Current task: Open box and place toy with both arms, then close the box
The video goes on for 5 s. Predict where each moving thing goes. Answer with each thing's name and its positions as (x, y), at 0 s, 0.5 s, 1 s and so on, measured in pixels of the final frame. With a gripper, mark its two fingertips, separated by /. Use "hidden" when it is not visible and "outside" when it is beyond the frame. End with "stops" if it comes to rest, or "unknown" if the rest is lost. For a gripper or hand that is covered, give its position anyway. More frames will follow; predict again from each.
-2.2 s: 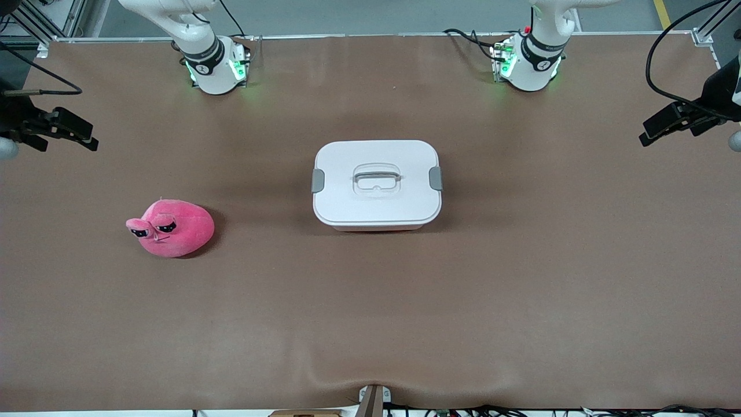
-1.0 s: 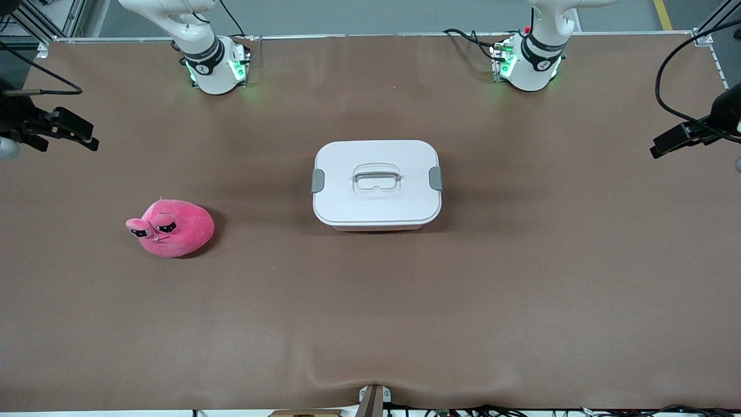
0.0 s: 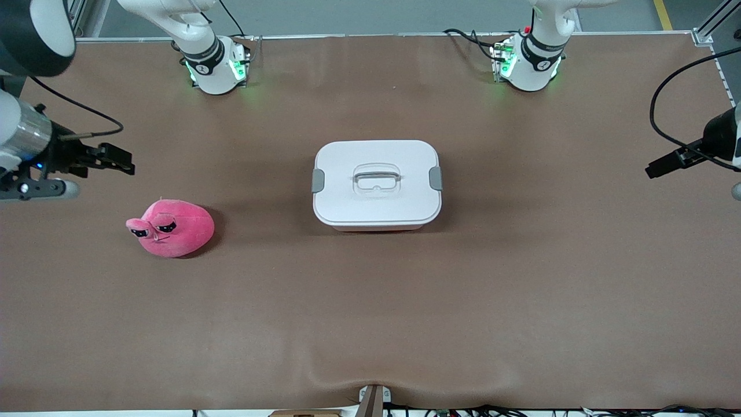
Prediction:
robot's left gripper: (651, 174)/(694, 157) (615, 182)/(649, 157) (554, 178)/(578, 143) (520, 180)/(536, 141) (490, 180)/(498, 141) (455, 184)/(456, 145) (424, 187)/(419, 150) (395, 181)/(393, 146) (385, 186)/(386, 153) (374, 188)/(375, 157) (375, 184)/(376, 166)
robot's right gripper: (88, 173)/(131, 170) (97, 187)/(141, 183) (97, 191)/(141, 187) (105, 193)/(147, 190) (110, 193)/(152, 189) (123, 196)/(164, 192) (131, 201)/(172, 195) (132, 204)/(173, 198) (141, 206)/(179, 199) (138, 217)/(177, 210) (141, 228)/(178, 216)

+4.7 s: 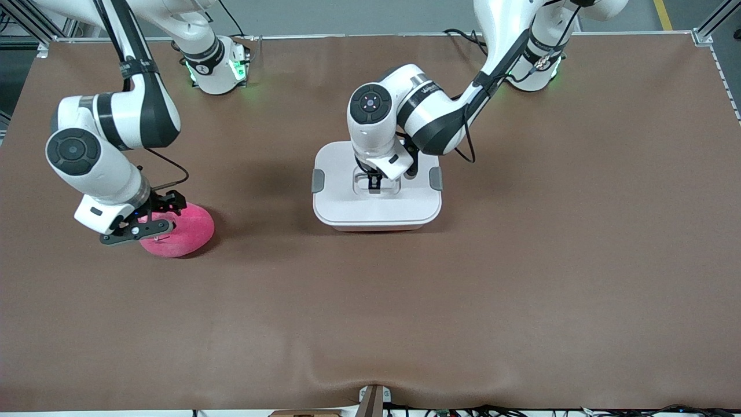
pink plush toy: (174, 228) (175, 229) (176, 229) (180, 230) (188, 231) (197, 232) (219, 227) (248, 217) (272, 205) (293, 196) (312, 183)
white box lid with handle: (376, 183) (378, 183) (379, 182) (397, 182) (446, 184) (496, 186) (557, 181) (591, 180) stops
robot's left gripper: (375, 187)/(376, 161) (376, 180)/(376, 172) (376, 178)/(376, 176) (381, 176)/(381, 174) (416, 185)/(416, 182) (492, 186)/(492, 183) (560, 173)/(559, 170) (604, 176)/(604, 173) (602, 176)/(602, 173) stops
robot's right gripper: (137, 222)/(176, 213) (144, 227)/(180, 215) (149, 225)/(184, 213) (158, 224)/(182, 216) (166, 223)/(173, 221) (174, 225)/(179, 223) (205, 212)/(210, 209) (241, 197)/(245, 193) (265, 185)/(267, 181) (293, 170)/(293, 166) (321, 155)/(320, 151)

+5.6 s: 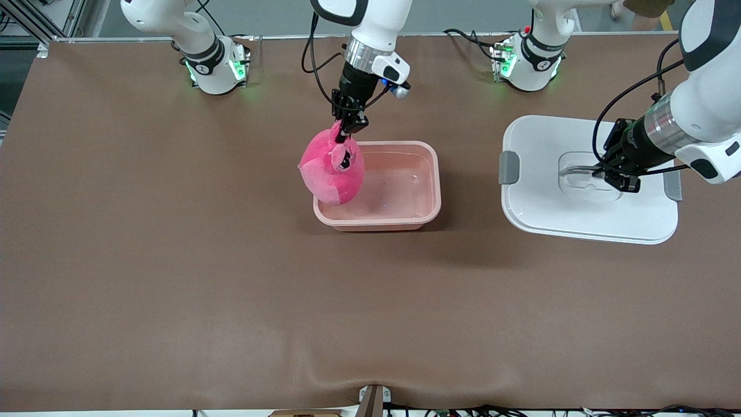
pink plush toy: (332, 167) (360, 188) (385, 186) (393, 184) (393, 184) (393, 184) (393, 184) (393, 184) hidden hidden hidden
white box lid with handle: (589, 180) (589, 180) (589, 180) (588, 179) (565, 173) (524, 166) (485, 169) (447, 175) (419, 182) (405, 185) (391, 182)
robot's left gripper: (597, 175)/(597, 171) (597, 174)/(597, 171) (597, 174)/(596, 171) (596, 174)/(596, 171) (569, 168)/(569, 165) (530, 161)/(530, 158) (479, 161)/(479, 158) (452, 168)/(452, 165) (418, 174)/(418, 172) (404, 178)/(403, 175) (390, 180)/(389, 177)
robot's right gripper: (339, 142)/(337, 138) (347, 143)/(336, 125) (291, 170)/(290, 139) (225, 202)/(239, 167) (167, 215)/(193, 181) (113, 218)/(145, 188) (60, 210)/(99, 184) (52, 185)/(97, 167) (69, 169)/(112, 160) (61, 156)/(105, 152) (54, 153)/(99, 149)

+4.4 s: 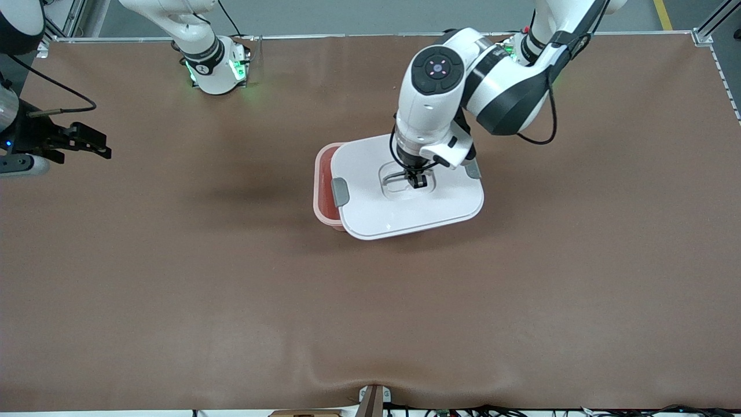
white box lid with handle: (408, 185) (394, 183) (381, 181) (381, 179) (378, 179) (377, 180) stops
robot's left gripper: (408, 177)/(407, 174) (393, 180)/(392, 178) (380, 174)/(380, 172) (381, 175)/(381, 172) (377, 173)/(378, 171) stops
robot's right gripper: (64, 159)/(108, 154) (54, 151)/(100, 147) (43, 159)/(90, 156) (39, 157)/(87, 156) (44, 157)/(90, 156) stops

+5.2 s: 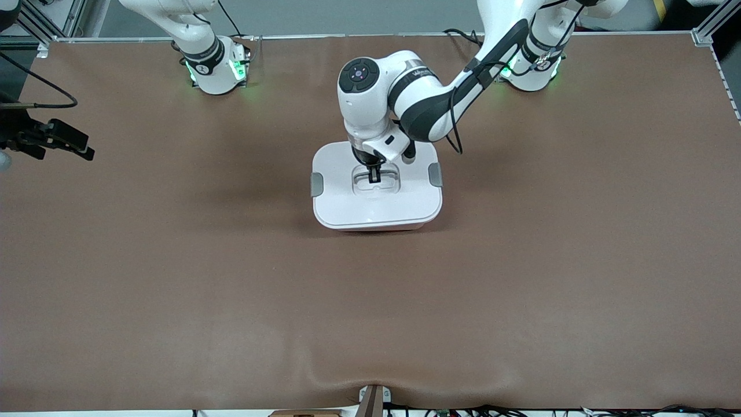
robot's left gripper: (375, 177)/(375, 175) (374, 172)/(374, 170) (375, 171)/(375, 169) (375, 173)/(375, 171) (376, 176)/(376, 174) (376, 175)/(376, 173) (375, 176)/(375, 173) (375, 175)/(375, 173) (374, 175)/(374, 166) (375, 178)/(376, 149) (386, 165)/(386, 134)

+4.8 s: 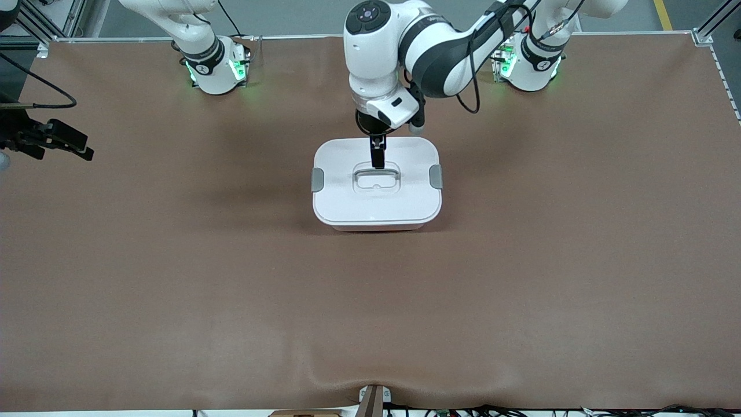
robot's left gripper: (380, 167)/(380, 137) (419, 169)/(419, 134) (496, 181)/(498, 141) (551, 186)/(561, 146) (582, 193)/(601, 156) (586, 191)/(616, 160) (638, 182)/(684, 164) (666, 165)/(715, 153) (670, 125)/(716, 114) (643, 129)/(691, 123) (644, 137)/(694, 134)

